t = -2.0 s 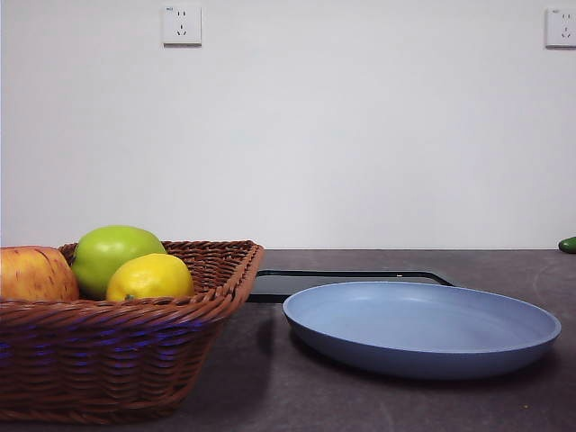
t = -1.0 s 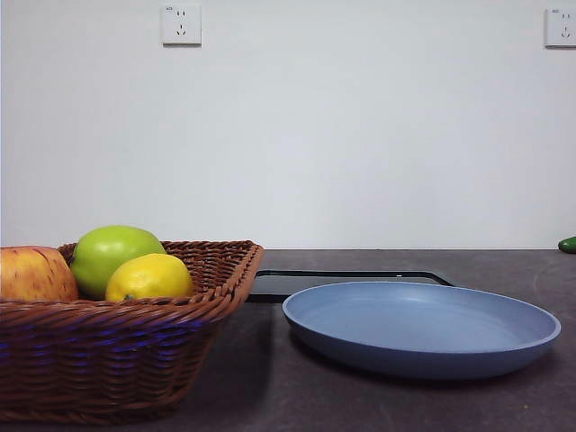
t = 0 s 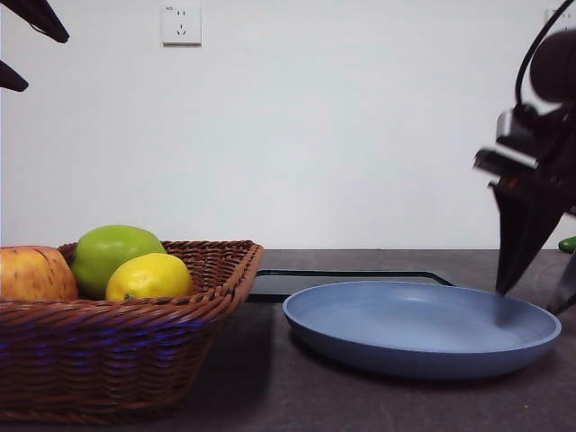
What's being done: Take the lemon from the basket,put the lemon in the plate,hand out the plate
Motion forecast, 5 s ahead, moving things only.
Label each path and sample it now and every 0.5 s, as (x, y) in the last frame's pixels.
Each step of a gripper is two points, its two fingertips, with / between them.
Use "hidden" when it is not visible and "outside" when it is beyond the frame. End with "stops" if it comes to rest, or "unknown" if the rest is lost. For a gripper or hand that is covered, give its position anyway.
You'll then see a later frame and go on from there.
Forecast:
yellow lemon: (150, 283) (150, 283) (152, 283) (158, 282) (157, 285) (213, 212) (341, 103) (360, 146) (400, 219) (367, 221) (354, 251)
blue plate: (421, 329) (422, 327) (447, 220) (456, 182) (459, 168) (444, 171) (411, 174) (408, 184) (385, 247) (370, 233) (360, 262)
left gripper: (67, 39)/(27, 86) (69, 38)/(30, 86) (115, 71)/(68, 117) (175, 222)/(114, 235) (190, 278)/(128, 276) (246, 195)/(179, 200) (376, 77)/(299, 102) (404, 130)/(316, 150) outside outside outside
right gripper: (500, 294)/(550, 313) (521, 321)/(533, 324) (552, 206)/(562, 212) (567, 167)/(572, 174) (572, 154)/(574, 161) (555, 159)/(560, 165) (521, 166)/(532, 172) (524, 166)/(535, 173) (492, 238)/(501, 242) (449, 227)/(455, 232) (427, 253)/(442, 261)

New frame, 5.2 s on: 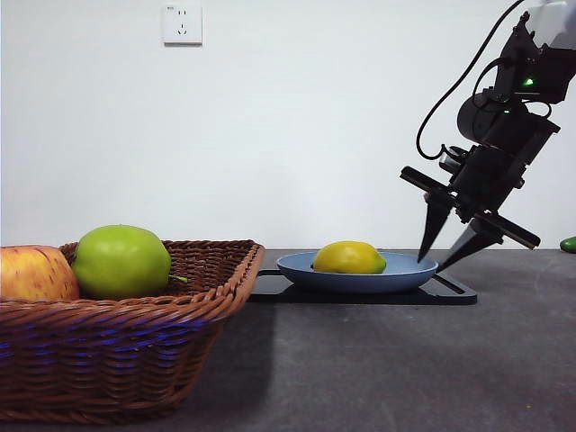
right gripper: (419, 262)/(436, 272) (430, 137)/(444, 143) outside outside (486, 40)/(491, 51) stops

